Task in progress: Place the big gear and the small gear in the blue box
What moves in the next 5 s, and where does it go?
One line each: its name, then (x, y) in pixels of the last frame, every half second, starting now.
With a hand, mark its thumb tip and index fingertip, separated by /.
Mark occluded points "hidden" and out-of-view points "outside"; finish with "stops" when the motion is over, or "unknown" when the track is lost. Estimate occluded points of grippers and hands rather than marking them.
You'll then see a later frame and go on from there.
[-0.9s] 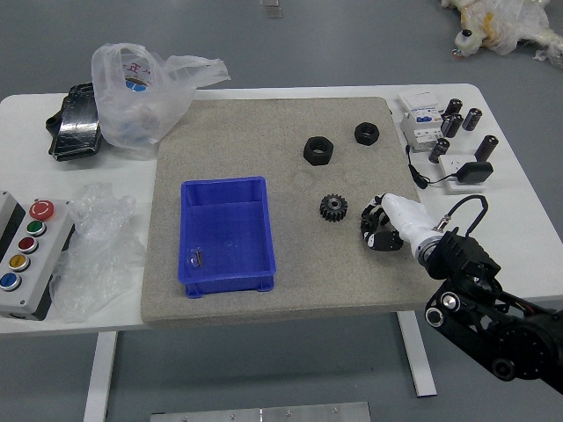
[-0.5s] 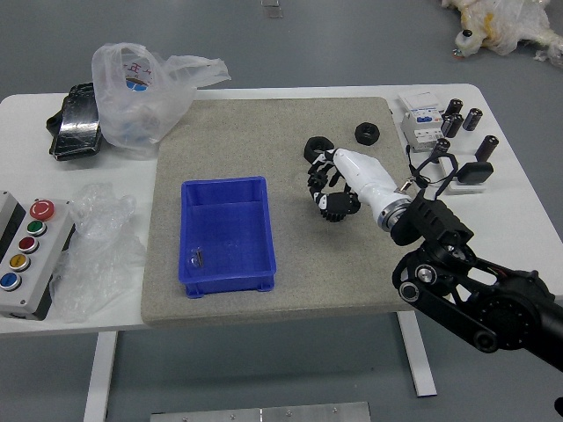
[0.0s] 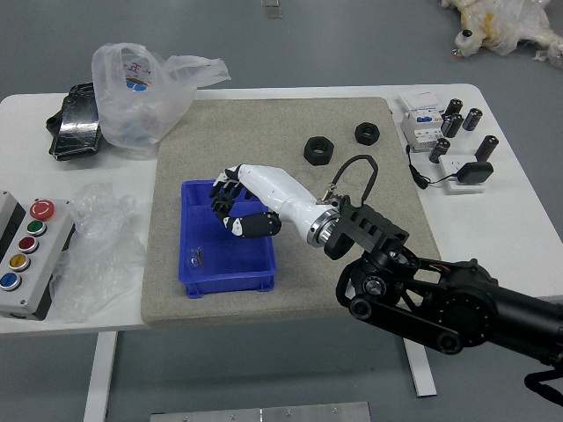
small black gear: (223, 205) (230, 211) (210, 257) (201, 275) stops
big black gear: hidden hidden hidden (333, 207) (333, 207) (333, 207) (335, 206) (333, 186) (245, 179) (219, 206) (247, 255)
white and black robot hand: (225, 220)/(212, 195) (233, 225)/(220, 204) (232, 213)/(219, 190) (305, 184)/(298, 159) (333, 206)/(334, 167) (321, 225)/(324, 183) (330, 219)/(327, 193) (328, 200)/(325, 172) (243, 199)/(230, 164) (227, 222)/(208, 190) (223, 220)/(208, 199)

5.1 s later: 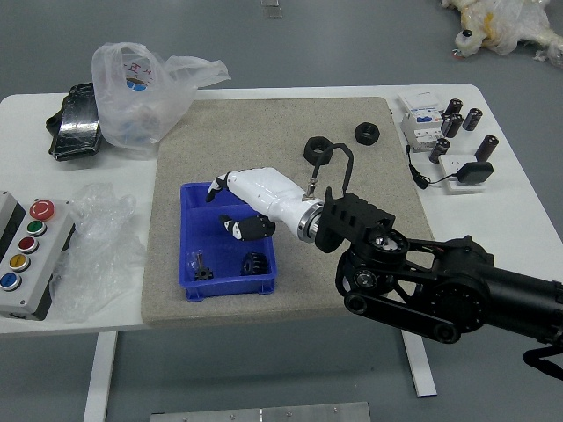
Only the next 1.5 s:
white and black robot hand: (222, 218)/(208, 200) (325, 133)/(322, 110) (437, 111)/(439, 79) (521, 116)/(526, 77)

